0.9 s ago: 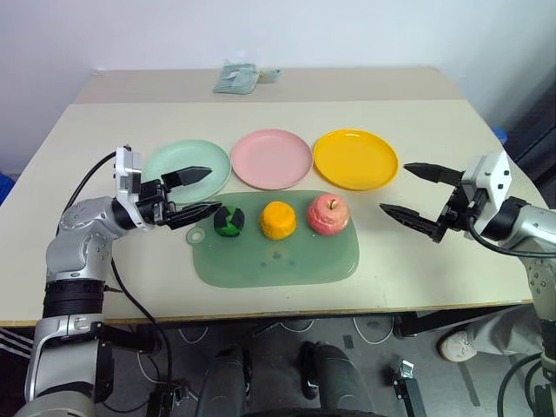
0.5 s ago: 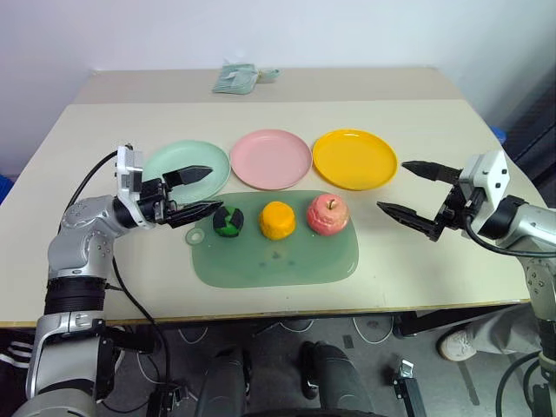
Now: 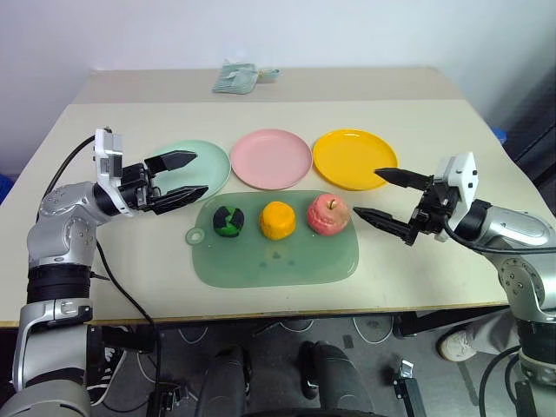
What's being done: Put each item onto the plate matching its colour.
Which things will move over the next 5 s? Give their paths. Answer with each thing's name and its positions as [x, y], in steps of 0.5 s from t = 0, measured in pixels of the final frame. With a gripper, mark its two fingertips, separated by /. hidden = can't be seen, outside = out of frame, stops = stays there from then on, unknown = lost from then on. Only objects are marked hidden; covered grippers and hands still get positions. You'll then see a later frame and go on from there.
green and black ball: [228, 221] [231, 221] [233, 222] [232, 220] [234, 218] [228, 205] [189, 163] [184, 163] stops
left gripper: [197, 155]/[208, 187] [213, 176]/[224, 207] [229, 197]/[240, 228] [235, 202]/[247, 232] [238, 204]/[250, 229] [230, 193]/[245, 214] [188, 153]/[209, 162] [185, 153]/[205, 153] [192, 146]/[212, 165] [206, 167]/[216, 198] [212, 184]/[215, 220]
right gripper: [374, 171]/[353, 208] [361, 178]/[342, 219] [347, 186]/[332, 229] [342, 185]/[327, 229] [342, 182]/[326, 226] [339, 173]/[321, 215] [323, 132]/[294, 168] [311, 131]/[282, 166] [297, 145]/[272, 185] [289, 169]/[266, 208] [283, 192]/[263, 225]

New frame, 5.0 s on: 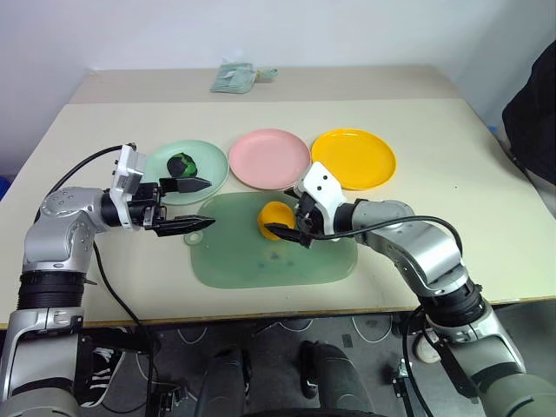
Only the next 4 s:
yellow toy cake: [275, 220] [276, 220] [292, 123] [335, 152] [349, 160] [351, 161] [348, 160] [351, 160] [353, 161]
pink apple: [326, 215] [330, 215] [334, 215] [327, 215] [330, 215] [331, 217] [306, 176] [284, 162] [288, 164]
left gripper: [212, 184]/[215, 220] [210, 182]/[217, 219] [203, 172]/[213, 207] [204, 162]/[219, 192] [209, 170]/[216, 203] [214, 171]/[219, 206] [196, 161]/[215, 183] [188, 156]/[216, 173] [197, 157]/[218, 182]
right gripper: [283, 192]/[263, 225] [282, 202]/[264, 233] [300, 114]/[280, 129] [343, 139]/[324, 145] [341, 175]/[321, 197] [334, 194]/[315, 221] [313, 156]/[290, 182] [291, 136]/[270, 155] [317, 85]/[288, 117]

